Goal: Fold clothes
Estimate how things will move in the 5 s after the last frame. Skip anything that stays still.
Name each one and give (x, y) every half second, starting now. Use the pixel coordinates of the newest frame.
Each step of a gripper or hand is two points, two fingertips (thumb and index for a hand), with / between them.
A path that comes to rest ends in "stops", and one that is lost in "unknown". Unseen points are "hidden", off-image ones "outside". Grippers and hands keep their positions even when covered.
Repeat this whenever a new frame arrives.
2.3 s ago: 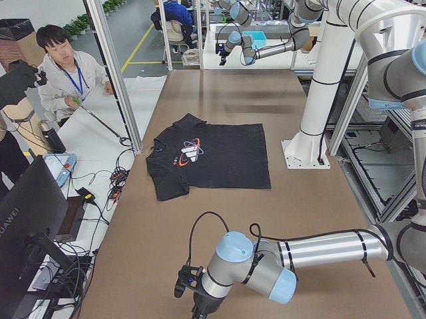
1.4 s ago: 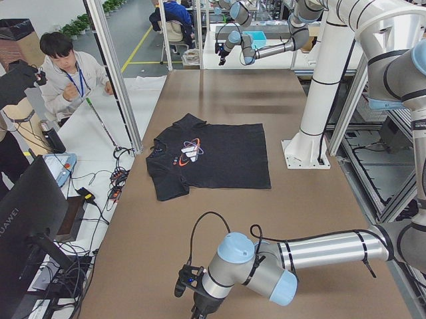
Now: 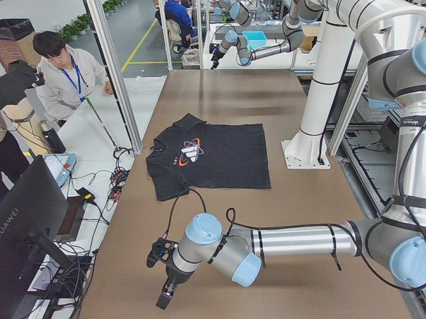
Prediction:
left gripper: (158, 307)/(162, 308) (148, 263)/(152, 265) (149, 237)/(153, 238) (149, 210)/(153, 212) (151, 200)/(155, 202) (153, 198)/(158, 201) (154, 196)/(157, 199) (153, 195)/(155, 197) (159, 178)/(161, 179) (168, 159)/(170, 160) (183, 152)/(185, 153)
right gripper: (211, 68)/(214, 68) (206, 78)/(209, 78) (201, 87)/(204, 87) (195, 96)/(198, 96) (194, 101)/(197, 101) (195, 102)/(198, 102) (195, 103)/(199, 103) (196, 104)/(199, 104) stops
hand on the right: (105, 90)/(109, 94) (101, 91)/(105, 95) (91, 94)/(94, 98) (81, 98)/(83, 102) stops

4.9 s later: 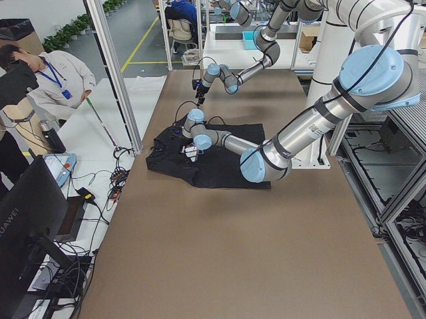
left gripper: (182, 153)/(184, 154) (186, 150)/(188, 151) (190, 148)/(192, 149) (190, 148)/(192, 149) (190, 149)/(192, 150) (190, 150)/(193, 150) (189, 151)/(192, 151) (184, 156)/(187, 157) (179, 161)/(183, 163) (177, 161)/(182, 163) (190, 163)/(195, 164)
right gripper: (197, 106)/(200, 106) (196, 108)/(199, 108) (195, 109)/(198, 109) (189, 113)/(193, 113) (186, 117)/(189, 117) (185, 116)/(188, 116) (185, 116)/(187, 116) (184, 122)/(186, 122) (183, 128)/(185, 129) (185, 133)/(187, 133) (198, 132)/(200, 133)

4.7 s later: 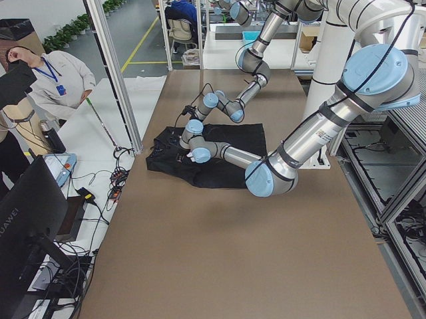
left gripper: (177, 160)/(182, 162) (197, 164)/(202, 166) (217, 168)/(222, 169) (237, 173)/(243, 173) (259, 183)/(264, 183) (271, 190)/(277, 190) (272, 191)/(277, 192) (272, 190)/(277, 191) (271, 189)/(276, 190) (270, 189)/(274, 190) (269, 188)/(273, 189)
right gripper: (186, 134)/(188, 135) (204, 131)/(207, 132) (223, 129)/(226, 129) (241, 126)/(243, 127) (251, 124)/(253, 125) (257, 124)/(259, 124) stops

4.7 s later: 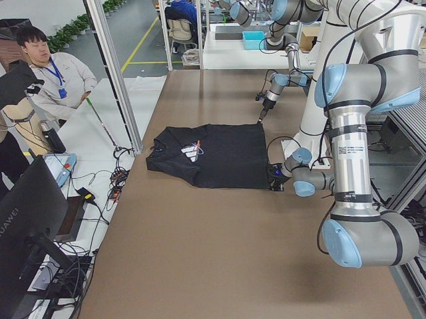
black printed T-shirt: (211, 156) (211, 156) (211, 156) (211, 156) (211, 156) (211, 156) (211, 156) (211, 155) (209, 151) (207, 146) (227, 145)
left gripper: (270, 189)/(274, 189) (269, 188)/(272, 188) (268, 187)/(271, 188) (268, 187)/(270, 187) (268, 187)/(270, 187) (268, 186)/(270, 187) (268, 186)/(270, 187) (268, 185)/(270, 186) (264, 166)/(267, 167) (263, 150)/(266, 151) (284, 147)/(287, 148)
right gripper: (257, 124)/(260, 124) (257, 124)/(260, 124) (257, 124)/(260, 124) (259, 125)/(262, 125) (261, 126)/(264, 126) (261, 125)/(264, 125) (261, 125)/(263, 125) (261, 125)/(263, 125) (258, 115)/(260, 115) (257, 105)/(259, 105) (273, 99)/(275, 99)

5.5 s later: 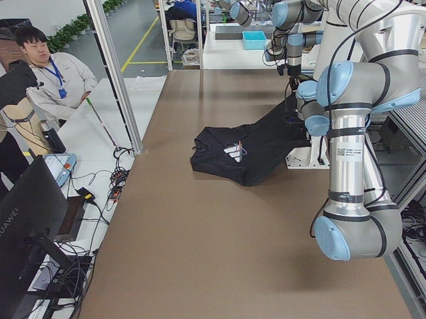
black printed T-shirt: (250, 144) (242, 147) (235, 150) (229, 152) (227, 152) (225, 152) (223, 153) stops
left gripper: (308, 145)/(311, 146) (279, 146)/(282, 146) (251, 146)/(253, 147) (227, 150)/(230, 151) (213, 159)/(215, 160) (198, 169)/(201, 169) (194, 176)/(197, 176) (203, 180)/(206, 181) (211, 185)/(215, 186) (222, 186)/(226, 187) (234, 187)/(238, 187)
right gripper: (293, 92)/(295, 92) (274, 94)/(276, 94) (256, 96)/(258, 96) (240, 99)/(242, 99) (231, 105)/(233, 105) (222, 112)/(224, 112) (216, 114)/(218, 114) (214, 113)/(216, 113) stops

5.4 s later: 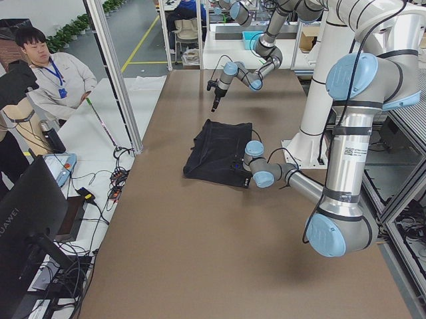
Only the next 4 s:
black printed T-shirt: (221, 154) (219, 155) (215, 155) (208, 154) (202, 155) (198, 157) stops
left gripper: (244, 187)/(248, 187) (239, 187)/(242, 187) (223, 185)/(225, 185) (183, 178)/(186, 179) (164, 172)/(167, 173) (155, 166)/(159, 167) (154, 165)/(158, 166) (156, 165)/(160, 167) (158, 166)/(161, 167)
right gripper: (212, 112)/(214, 112) (212, 112)/(215, 112) (213, 113)/(216, 113) (214, 115)/(217, 115) (215, 116)/(218, 116) (216, 117)/(219, 117) (215, 121)/(218, 122) (214, 128)/(217, 128) (213, 134)/(216, 135)

